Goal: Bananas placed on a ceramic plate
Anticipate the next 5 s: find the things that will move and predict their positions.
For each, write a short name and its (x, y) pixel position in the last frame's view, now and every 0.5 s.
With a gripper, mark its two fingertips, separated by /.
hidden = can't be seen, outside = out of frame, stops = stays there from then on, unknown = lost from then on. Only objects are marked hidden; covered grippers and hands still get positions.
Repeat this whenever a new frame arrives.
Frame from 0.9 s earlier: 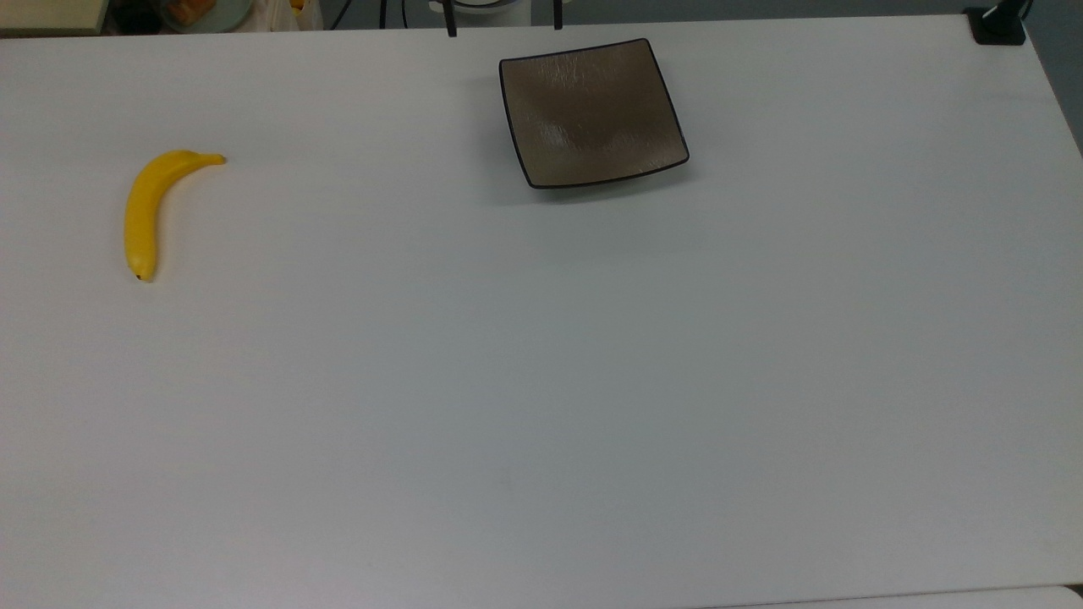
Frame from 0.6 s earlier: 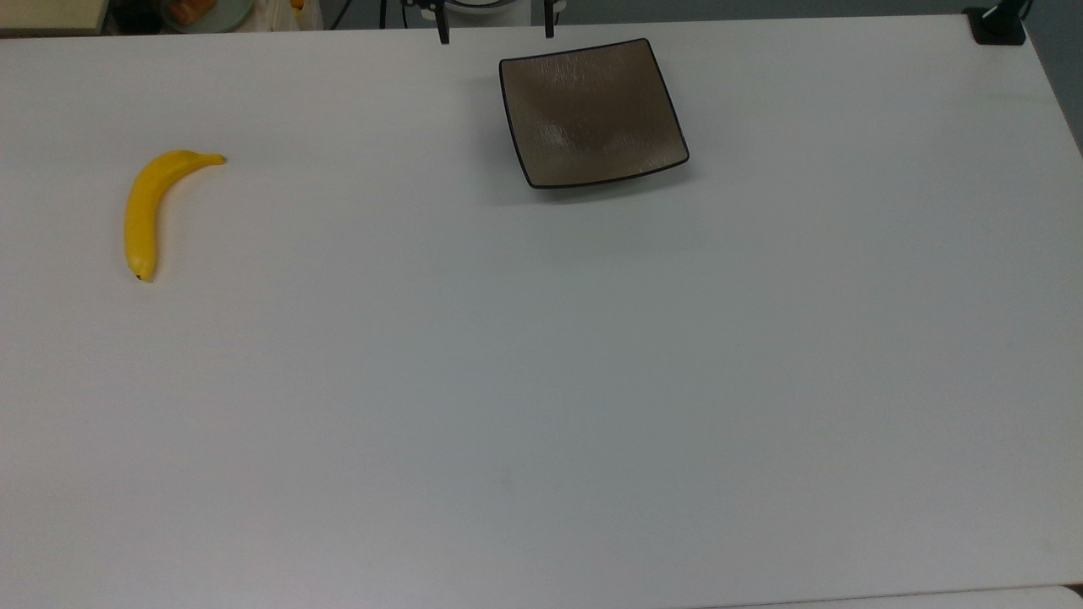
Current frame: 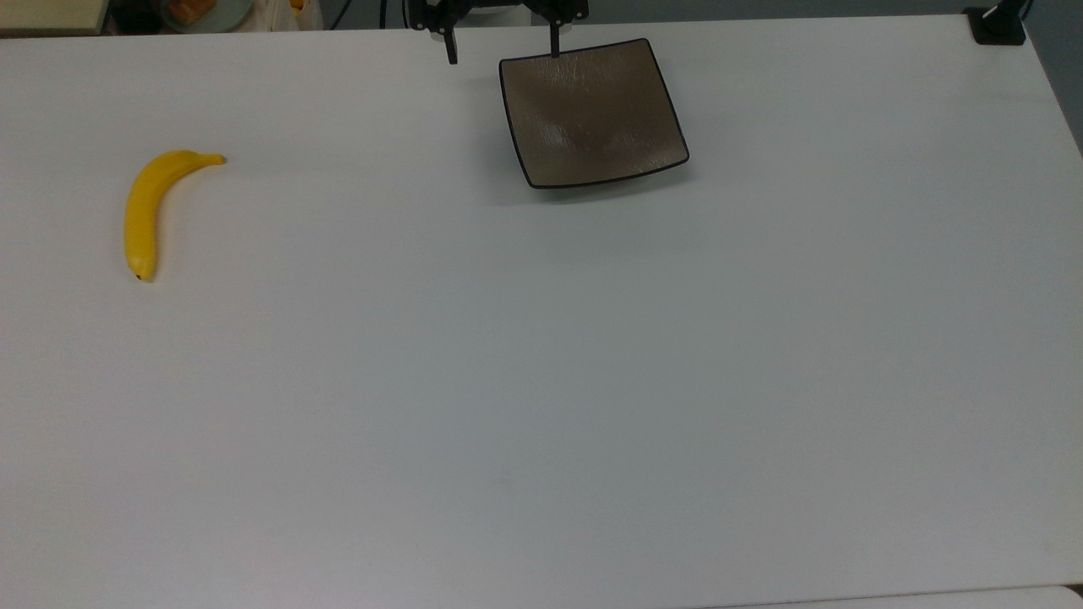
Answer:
yellow banana: (156, 201) (156, 201) (156, 201) (156, 201) (156, 201) (156, 201) (156, 201) (156, 201) (156, 201) (154, 200) (176, 163)
gripper: (458, 61)/(549, 56) (453, 65)/(543, 55) (402, 67)/(494, 58) (222, 53)/(314, 62) (97, 96)/(179, 114) (95, 141)/(169, 157) (96, 160)/(168, 176) (105, 177)/(174, 193) (118, 187)/(173, 200) (134, 194)/(157, 199) (154, 159)/(180, 163)

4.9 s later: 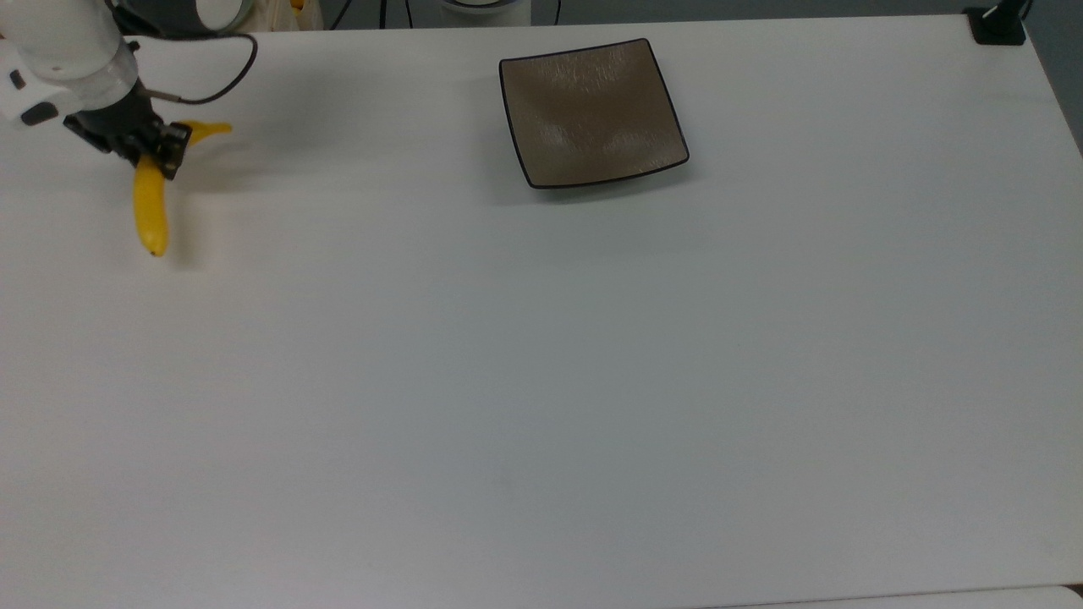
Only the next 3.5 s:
yellow banana: (162, 174) (259, 91) (399, 49) (523, 67) (580, 107) (583, 115) stops
gripper: (147, 166)/(172, 171) (207, 89)/(236, 91) (375, 40)/(404, 37) (505, 44)/(532, 43) (550, 92)/(574, 94) (549, 95)/(572, 98) (530, 87)/(596, 96) (521, 50)/(602, 60)

